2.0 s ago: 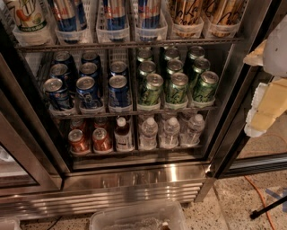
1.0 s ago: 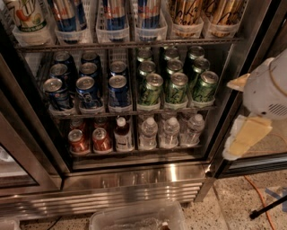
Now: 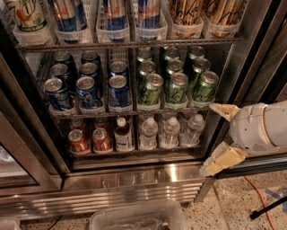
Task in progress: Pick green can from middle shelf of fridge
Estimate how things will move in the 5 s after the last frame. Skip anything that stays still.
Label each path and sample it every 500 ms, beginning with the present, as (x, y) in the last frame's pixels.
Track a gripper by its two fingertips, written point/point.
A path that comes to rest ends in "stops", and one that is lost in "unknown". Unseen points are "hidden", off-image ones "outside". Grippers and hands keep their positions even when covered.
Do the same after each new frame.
gripper: (210, 106)/(202, 173) (208, 105)/(200, 172) (201, 107)/(188, 172) (195, 108)/(172, 171) (185, 109)/(153, 165) (178, 110)/(138, 156) (177, 110)/(130, 143) (184, 110)/(135, 141) (207, 107)/(152, 134) (223, 103)/(159, 134) (223, 99)/(159, 130)

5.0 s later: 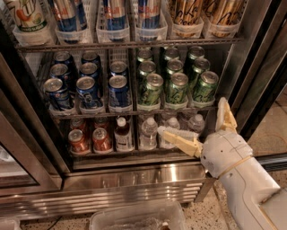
gripper: (223, 99)/(159, 130) (213, 106)/(153, 137) (199, 115)/(140, 145) (197, 115)/(138, 144) (184, 114)/(127, 140) (183, 114)/(127, 140) (179, 112)/(123, 135) (176, 108)/(121, 131) (173, 106)/(117, 127) (174, 103)/(119, 122) (181, 102)/(126, 119)

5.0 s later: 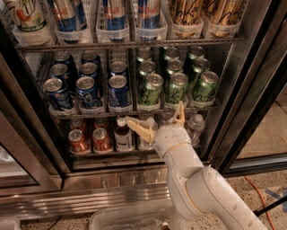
gripper: (181, 102)/(126, 119) (177, 102)/(128, 116) (166, 101)/(138, 108) (171, 101)/(134, 111) (172, 100)/(134, 111) (172, 98)/(133, 110) (169, 97)/(130, 109) (167, 95)/(126, 109) (165, 90)/(125, 103) (163, 86)/(128, 97) (160, 85)/(135, 92)

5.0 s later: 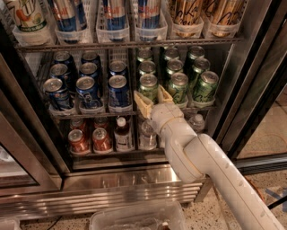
green soda can: (148, 91) (148, 91) (148, 91) (148, 91) (148, 91) (148, 91) (150, 91) (150, 88) (150, 85) (134, 100) (119, 109)
green soda can: (146, 78) (146, 78) (146, 78) (146, 78) (146, 78) (146, 78) (146, 78) (146, 75) (145, 71) (148, 87) (148, 92)
green soda can: (144, 65) (144, 65) (144, 65) (144, 65) (144, 65) (144, 65) (144, 65) (144, 62) (144, 60) (146, 74) (147, 78)
gripper: (160, 85)/(135, 92) (161, 84)/(130, 94) (162, 84)/(128, 94) (161, 83)/(130, 93) (160, 84)/(134, 90) (160, 85)/(135, 90) (161, 85)/(136, 89) (162, 81)/(136, 87) (163, 76)/(136, 85) (146, 90)/(120, 104) (130, 98)/(105, 115)

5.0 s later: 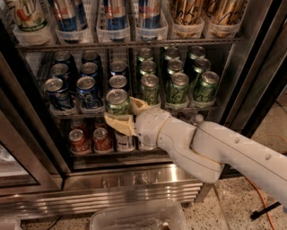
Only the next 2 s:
green soda can: (119, 109) (141, 110) (160, 111) (156, 116) (147, 131)
gripper: (130, 98)/(105, 115) (153, 99)/(128, 116) (173, 100)/(147, 118) (169, 104)/(143, 123) (160, 115)/(133, 138)

